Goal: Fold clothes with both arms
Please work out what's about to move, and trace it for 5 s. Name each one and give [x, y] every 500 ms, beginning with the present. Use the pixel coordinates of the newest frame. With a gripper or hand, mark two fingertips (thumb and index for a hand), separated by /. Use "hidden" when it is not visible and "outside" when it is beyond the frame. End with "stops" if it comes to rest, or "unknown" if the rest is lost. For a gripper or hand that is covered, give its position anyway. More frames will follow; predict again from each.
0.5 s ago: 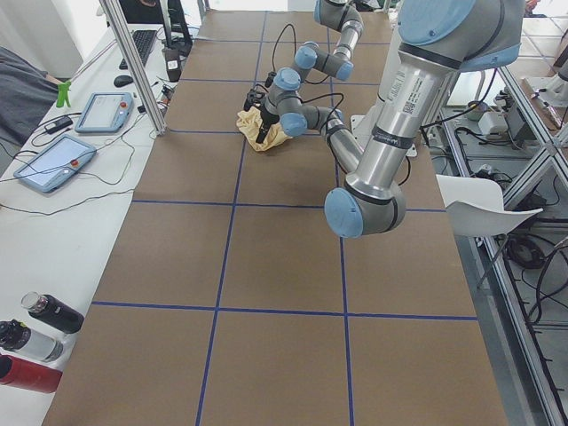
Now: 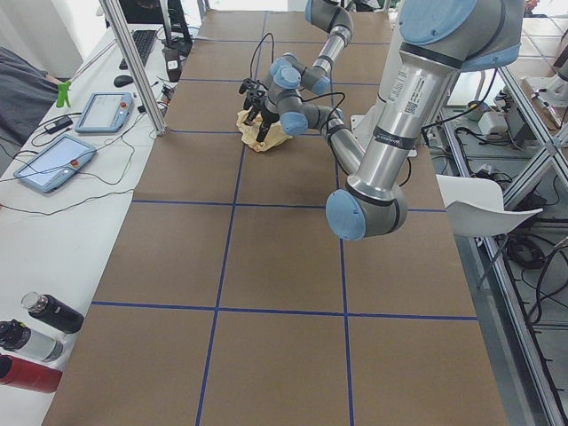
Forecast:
person's hand: outside outside outside outside outside outside outside outside outside [76, 43]/[83, 43] [82, 53]/[88, 54]
robot's left gripper: [258, 141]/[264, 124] [259, 142]/[266, 124] [260, 142]/[267, 124] [260, 142]/[267, 124] [260, 140]/[267, 123] [260, 140]/[267, 122] [262, 142]/[270, 125] [248, 167]/[260, 151] [234, 219]/[250, 199] [264, 280]/[273, 254] [284, 313]/[289, 281]
robot's right gripper: [240, 127]/[240, 127] [224, 126]/[224, 126] [234, 119]/[236, 116] [255, 120]/[257, 116] [240, 123]/[242, 119] [222, 119]/[225, 115] [227, 107]/[234, 98] [254, 68]/[257, 59] [275, 30]/[275, 20] [295, 9]/[294, 2] [303, 7]/[302, 1]

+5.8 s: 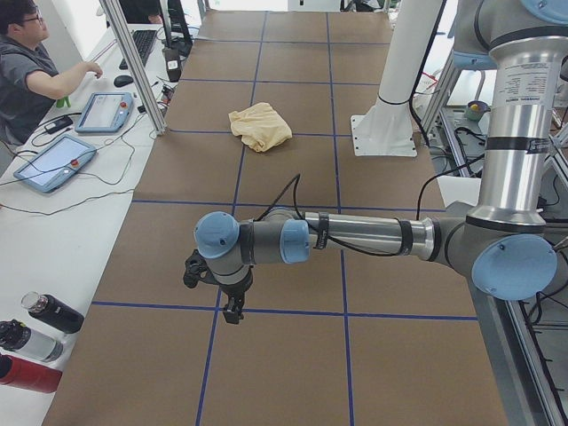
person's hand: [94, 74]/[98, 78] [81, 75]/[85, 81] [68, 78]/[73, 84] [67, 84]/[72, 90] [66, 90]/[71, 96] stops
robot's left gripper: [240, 315]/[249, 283] [236, 321]/[244, 287] [234, 318]/[244, 284] [237, 321]/[247, 287] [240, 322]/[249, 288] [240, 322]/[249, 288] [240, 322]/[249, 288] [240, 322]/[249, 288] [242, 324]/[252, 290] [249, 329]/[257, 295] [252, 331]/[260, 296]

